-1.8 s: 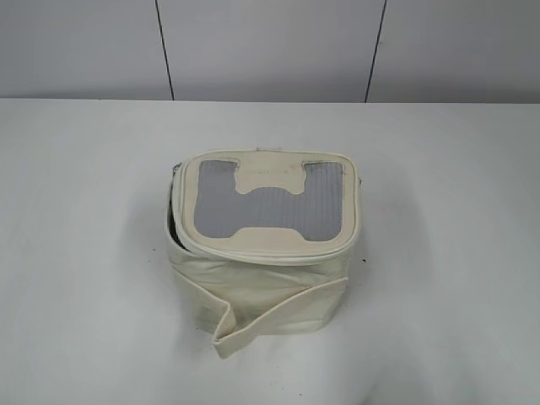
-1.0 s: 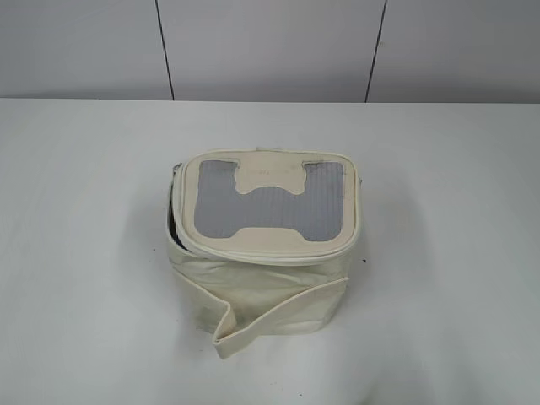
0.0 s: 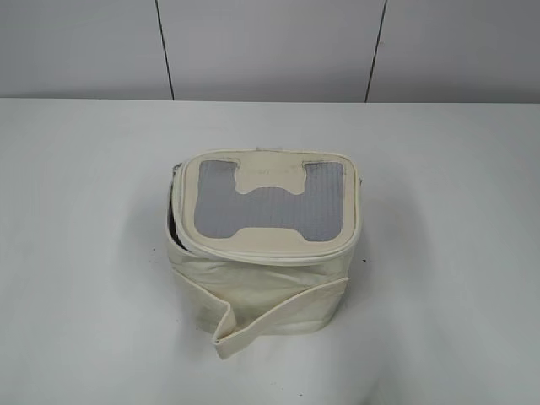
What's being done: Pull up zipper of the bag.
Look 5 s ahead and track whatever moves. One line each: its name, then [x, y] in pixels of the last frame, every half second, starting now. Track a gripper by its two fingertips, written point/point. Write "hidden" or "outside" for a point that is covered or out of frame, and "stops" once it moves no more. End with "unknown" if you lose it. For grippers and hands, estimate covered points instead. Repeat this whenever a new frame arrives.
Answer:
metal ring zipper pull: [176, 170] [176, 170] [176, 170] [176, 170] [176, 170] [176, 170] [176, 170] [169, 178] [165, 182] stops
robot's left gripper: outside outside outside [14, 160]/[29, 156] [83, 160]/[96, 158] [123, 173]/[135, 173] [123, 169]/[135, 170] [123, 170]/[136, 171] [121, 171]/[134, 173] [106, 170]/[124, 180] [134, 178]/[146, 200]
robot's right gripper: outside outside [528, 30]/outside [398, 23]/[416, 7] [255, 113]/[267, 93] [211, 131]/[223, 113] [204, 158]/[215, 141] [205, 171]/[214, 158] [208, 167]/[211, 163] stops

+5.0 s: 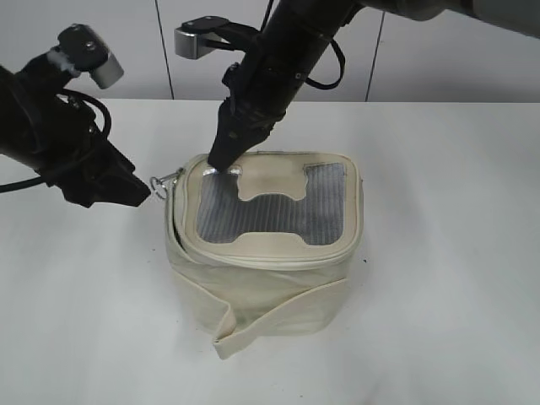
metal ring zipper pull: [165, 184] [165, 184] [165, 184] [167, 183] [166, 187] [164, 200] [158, 221] [153, 241] [180, 259] [219, 275] [258, 291]
robot's left gripper: [134, 178]/[146, 200] [127, 160]/[145, 191] [145, 175]/[160, 209] [166, 180]/[175, 206] [168, 214]/[168, 214] [151, 229]/[151, 229] [142, 253]/[142, 253] [143, 278]/[143, 278] [141, 276]/[141, 276] [190, 329]/[190, 329] [262, 330]/[262, 330]

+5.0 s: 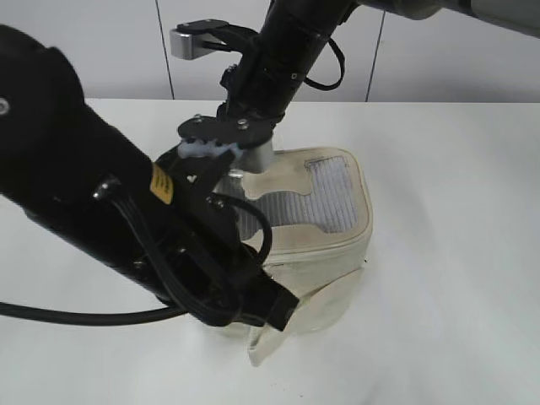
metal ring zipper pull: [261, 292] [287, 288] [307, 287] [307, 288] [293, 288] [286, 287] [286, 286] [287, 286] [286, 286] [285, 291] [284, 296]
robot's left gripper: [265, 327]/[265, 327] [273, 321]/[273, 321] [325, 307]/[325, 307] [304, 323]/[310, 327] [257, 263]/[308, 303] [152, 155]/[197, 175] [168, 85]/[207, 105] [247, 64]/[279, 83] [297, 114]/[321, 132] [321, 136]/[341, 154] [328, 168]/[342, 180]
robot's right gripper: [215, 166]/[217, 164] [214, 166]/[216, 163] [214, 166]/[216, 164] [214, 166]/[217, 164] [209, 168]/[230, 156] [256, 120]/[280, 109] [332, 71]/[359, 68] [366, 81]/[394, 77] [414, 132]/[445, 129] [435, 172]/[468, 172] [425, 167]/[458, 169]

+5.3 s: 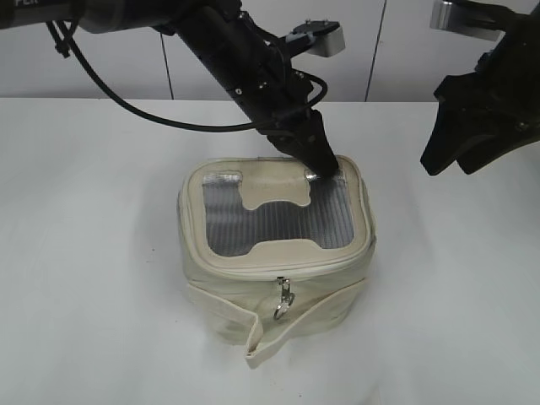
metal ring zipper pull: [283, 299] [278, 301] [273, 314] stops
metal ring zipper pull: hidden hidden [378, 217] [377, 217] [377, 216] [376, 214] [381, 213] [386, 221] [385, 236] [385, 251] [370, 270]
robot's left gripper: [332, 176]/[335, 179] [330, 175]/[333, 177] [342, 184]/[345, 187] [342, 185]/[345, 188] [342, 185]/[345, 188] [342, 185]/[345, 188] [342, 185]/[345, 188] [342, 185]/[345, 188] [343, 187]/[346, 189] [343, 184]/[346, 187] [342, 182]/[346, 184]
robot's right gripper: [424, 166]/[457, 168] [420, 201]/[451, 199] [392, 212]/[408, 194] [379, 217]/[392, 198] [373, 220]/[383, 199] [361, 223]/[371, 207] [381, 221]/[382, 221] [390, 237]/[391, 237] [396, 248]/[396, 248] [401, 262]/[401, 262] [402, 306]/[402, 305]

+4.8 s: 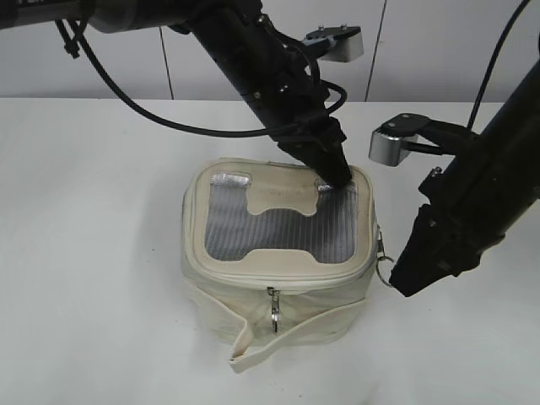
metal ring zipper pull: [385, 262] [338, 289] [292, 316] hidden hidden [290, 308] stops
robot's left gripper: [342, 183]/[345, 185] [342, 181]/[346, 183] [342, 182]/[346, 184] [338, 180]/[343, 182] [291, 120]/[308, 134] [186, 15]/[213, 32] outside outside stops
robot's right gripper: [396, 290]/[396, 289] [379, 341]/[379, 340] [256, 365]/[256, 364] [247, 357]/[262, 334] [314, 283]/[365, 247] [461, 225]/[520, 208] outside outside stops

